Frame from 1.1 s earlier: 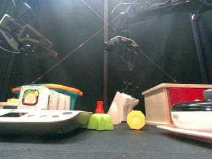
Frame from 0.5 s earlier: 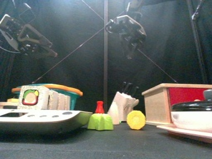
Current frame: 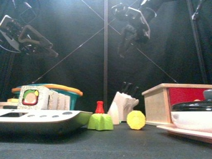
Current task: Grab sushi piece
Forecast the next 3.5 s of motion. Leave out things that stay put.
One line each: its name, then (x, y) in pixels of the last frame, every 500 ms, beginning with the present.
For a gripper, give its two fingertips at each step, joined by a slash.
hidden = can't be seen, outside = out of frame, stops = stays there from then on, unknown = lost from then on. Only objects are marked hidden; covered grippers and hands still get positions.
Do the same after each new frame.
robot's left gripper: (58, 54)/(51, 46) (55, 74)/(45, 66) (49, 81)/(39, 73) stops
robot's right gripper: (116, 50)/(120, 56) (98, 62)/(99, 70) (77, 72)/(82, 80) (67, 82)/(74, 88) (65, 86)/(72, 91) (65, 88)/(73, 93) (63, 91)/(71, 95) (63, 95)/(69, 97)

